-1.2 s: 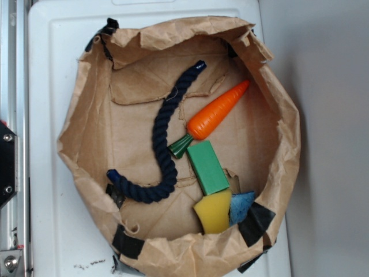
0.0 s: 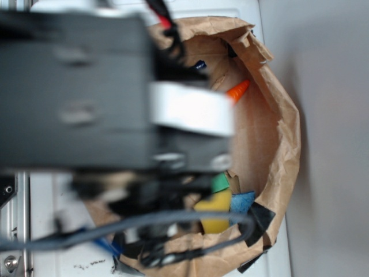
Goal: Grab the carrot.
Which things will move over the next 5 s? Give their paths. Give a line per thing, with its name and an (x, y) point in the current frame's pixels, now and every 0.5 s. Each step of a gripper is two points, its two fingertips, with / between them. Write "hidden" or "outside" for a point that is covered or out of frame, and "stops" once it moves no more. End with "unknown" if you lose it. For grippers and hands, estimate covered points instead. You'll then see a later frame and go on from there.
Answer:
orange toy carrot: (212, 117) hidden hidden hidden hidden (212, 117) (212, 117) (212, 117) (212, 117) (218, 126) (211, 132)
dark blue rope: (158, 144) (158, 144) (158, 144) (158, 144) (158, 144) (158, 144) (158, 144) (158, 144) (158, 144) (158, 144) (150, 148)
green block: (208, 168) hidden hidden hidden hidden (208, 168) (208, 168) (208, 168) (208, 168) (209, 174) (205, 178)
black robot gripper: (147, 147)/(151, 188) (194, 138)/(196, 183) (206, 133)/(208, 179) (208, 128)/(211, 172) (210, 119)/(217, 160) (212, 111)/(222, 149) (208, 105)/(224, 141) (205, 99)/(226, 133) (208, 97)/(229, 128) (216, 110)/(229, 134) (209, 119)/(219, 141)

